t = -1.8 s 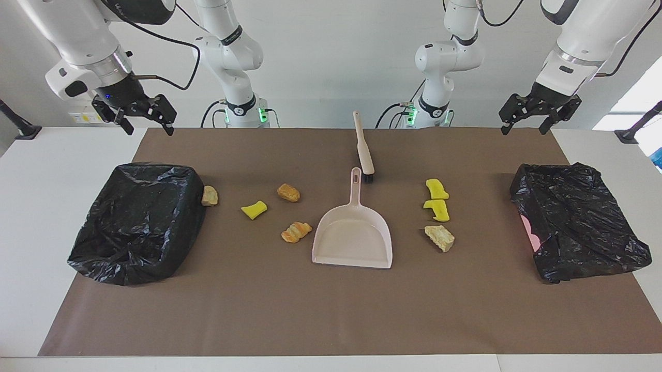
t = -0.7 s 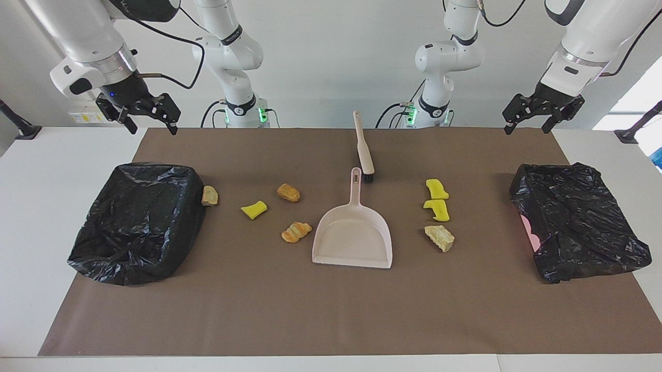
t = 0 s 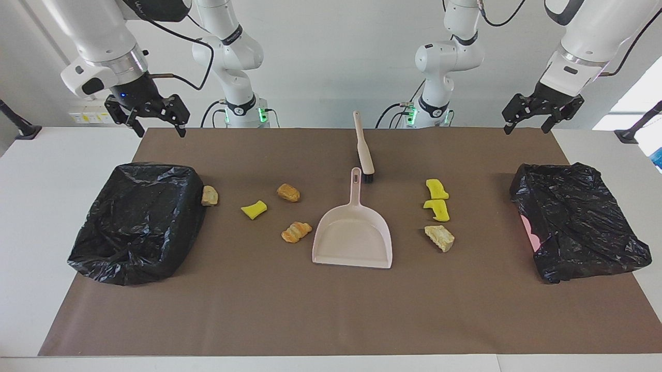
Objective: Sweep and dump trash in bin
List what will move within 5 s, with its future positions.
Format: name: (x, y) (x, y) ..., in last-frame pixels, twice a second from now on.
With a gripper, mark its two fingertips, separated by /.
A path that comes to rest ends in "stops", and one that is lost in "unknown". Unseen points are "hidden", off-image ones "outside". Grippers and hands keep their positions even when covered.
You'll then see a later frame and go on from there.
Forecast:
robot's left gripper: (509, 132)/(544, 130) (509, 132)/(544, 130) (508, 132)/(543, 130) (479, 124)/(513, 124) (432, 112)/(463, 114) (398, 120)/(425, 121) (367, 127)/(392, 127) (353, 135)/(377, 134) (352, 135)/(372, 134) (359, 130)/(366, 130) (360, 129)/(367, 128)
robot's right gripper: (144, 135)/(182, 135) (162, 146)/(200, 146) (188, 167)/(225, 166) (224, 186)/(259, 186) (273, 195)/(305, 196) (312, 198)/(342, 203) (341, 194)/(369, 199) (343, 188)/(368, 193) (347, 181)/(356, 181) (344, 182)/(354, 182) (324, 184)/(334, 181)

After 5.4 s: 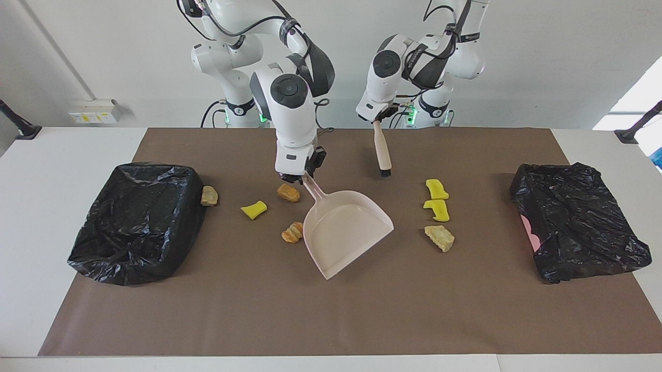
pink dustpan: (342, 226) (335, 213) (339, 203) (343, 202) stops
beige hand brush: (382, 146) (429, 154) (465, 172) (466, 181) (439, 187) (403, 184) (378, 180) (405, 195) (433, 213) (454, 228) (416, 212)
yellow sponge piece: (437, 189) (437, 189) (437, 189) (437, 189) (420, 191) (389, 188) (361, 183) (358, 188) stops
L-shaped yellow sponge piece: (438, 209) (438, 209) (438, 209) (438, 209) (425, 212) (393, 209) (366, 207) stops
pale bread wedge: (440, 238) (440, 238) (440, 238) (440, 238) (440, 238) (440, 238) (440, 238) (440, 238) (439, 237) (436, 236) (397, 223)
robot's left gripper: (371, 122)/(378, 121) (413, 126)/(420, 125) (458, 149)/(465, 148) (450, 157)/(456, 156) (427, 163)/(434, 162) (389, 162)/(396, 161) (365, 156)/(372, 156) (379, 168)/(386, 167) (438, 186)/(446, 185) (445, 201)/(453, 201) (412, 185)/(419, 186)
robot's right gripper: (301, 182)/(309, 177) (281, 187)/(287, 180) (286, 192)/(289, 184) (292, 196)/(293, 188) (297, 201)/(298, 193) stops

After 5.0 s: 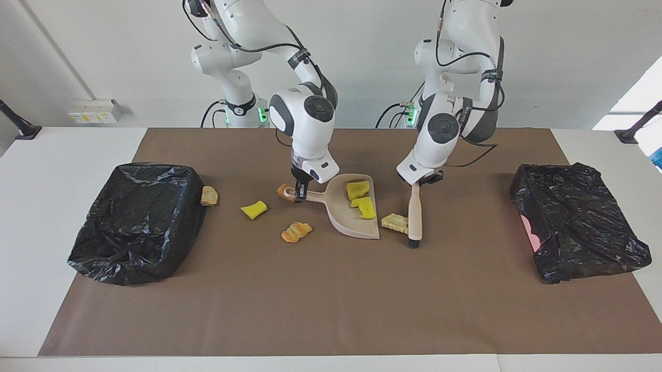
pink dustpan: (348, 204) (347, 204) (338, 205) (316, 201) (281, 195) (230, 188) (173, 178) (123, 194) (109, 189) (109, 186) (97, 185)
beige hand brush: (415, 212) (375, 192) (378, 186) (373, 172) (357, 163) (354, 162) (353, 162) stops
yellow sponge piece: (358, 189) (352, 187) (345, 188) (324, 182) (291, 175) (242, 167) (188, 159) (142, 176) (140, 176) (157, 179) (152, 186)
L-shaped yellow sponge piece: (364, 207) (339, 197) (329, 198) (307, 194) (272, 187) (221, 180) (165, 172) (115, 185) (115, 184) (134, 188) (123, 189)
pale bread wedge: (396, 223) (352, 206) (345, 207) (324, 203) (291, 197) (240, 190) (185, 182) (134, 196) (139, 196) (172, 194) (175, 194)
robot's left gripper: (411, 184)/(418, 185) (375, 164)/(383, 166) (374, 158)/(381, 159) (366, 144)/(373, 143) (349, 139)/(356, 139) (346, 139)/(353, 138) (345, 140)/(352, 140) (344, 141)/(351, 141) (341, 142)/(348, 142) (342, 151)/(365, 150) (380, 172)/(405, 167)
robot's right gripper: (298, 201)/(299, 193) (297, 201)/(298, 193) (288, 200)/(289, 192) (263, 197)/(264, 189) (225, 193)/(227, 183) (165, 188)/(168, 177) (105, 179)/(108, 169) (42, 182)/(47, 172) (30, 179)/(32, 168) (36, 176)/(37, 165) (21, 174)/(22, 164)

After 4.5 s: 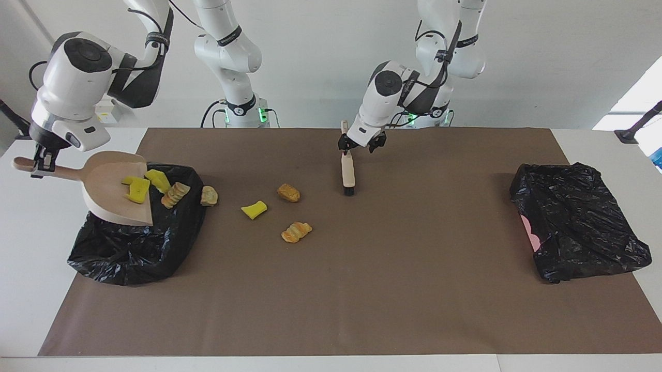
pink dustpan: (110, 186) (95, 185) (88, 180) (83, 175) (94, 175) (141, 180) (183, 195) (218, 215) (263, 230) (307, 243) (338, 257)
L-shaped yellow sponge piece: (136, 188) (122, 189) (124, 200) (126, 211) stops
robot's left gripper: (344, 153)/(368, 151) (383, 173)/(408, 168) (427, 170)/(454, 165) (466, 171)/(496, 166) (500, 154)/(533, 151) (508, 132)/(543, 129) (507, 132)/(541, 129) (504, 131)/(539, 129) (504, 130)/(540, 131) stops
robot's right gripper: (36, 176)/(37, 165) (19, 173)/(20, 163) (5, 166)/(5, 155) (8, 157)/(7, 146) (16, 154)/(18, 144) (65, 163)/(70, 154) (115, 164)/(124, 156) (173, 169)/(184, 164) (239, 177)/(250, 174) (296, 186)/(307, 186) (339, 206)/(349, 206)

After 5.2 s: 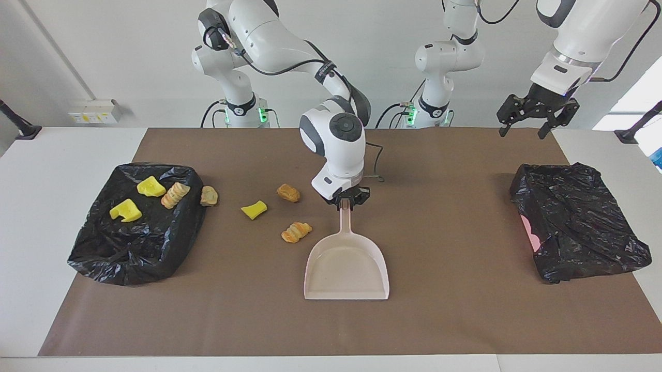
pink dustpan: (346, 261) (346, 261) (346, 261) (346, 261) (346, 261) (346, 261) (346, 261) (346, 262) (344, 264) (362, 256) (395, 241)
robot's left gripper: (504, 134)/(540, 136) (502, 133)/(538, 134) (500, 133)/(535, 135) (458, 156)/(494, 158) (400, 193)/(434, 199) (352, 211)/(382, 218) (333, 217)/(362, 223) (335, 217)/(360, 222) (348, 221)/(357, 223) (377, 212)/(386, 217) (426, 202)/(434, 209)
robot's right gripper: (339, 208)/(350, 209) (331, 200)/(360, 201) (329, 172)/(357, 172) (333, 147)/(359, 146) (334, 138)/(358, 138) (333, 137)/(356, 137) (333, 137)/(353, 137) (333, 139)/(352, 139) (334, 143)/(351, 144) (340, 145)/(347, 145) (337, 142)/(344, 142)

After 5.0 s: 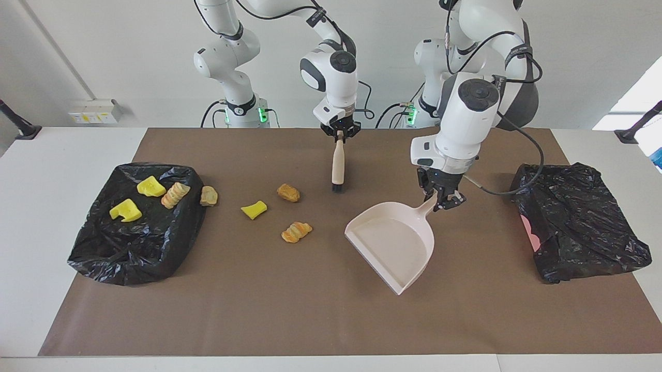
pink dustpan: (396, 241) (390, 222) (375, 212) (363, 206) (360, 202) stops
beige hand brush: (338, 159) (285, 160) (239, 168) (219, 174) (229, 178) (249, 178) (236, 175) (222, 166) (222, 167) (242, 178) (240, 177)
small yellow sponge piece: (253, 210) (253, 210) (253, 210) (253, 210) (253, 210) (267, 211) (273, 211) stops
robot's left gripper: (427, 202)/(435, 209) (433, 193)/(439, 201) (411, 189)/(415, 197) (396, 180)/(401, 188) (392, 178)/(396, 185) stops
robot's right gripper: (336, 141)/(343, 142) (293, 133)/(300, 135) (247, 146)/(253, 150) (228, 151)/(234, 155) (231, 156)/(238, 158) (261, 155)/(268, 156) (244, 150)/(252, 153) (237, 140)/(243, 144) (237, 141)/(243, 145) (247, 154)/(254, 157) (257, 149)/(265, 151)

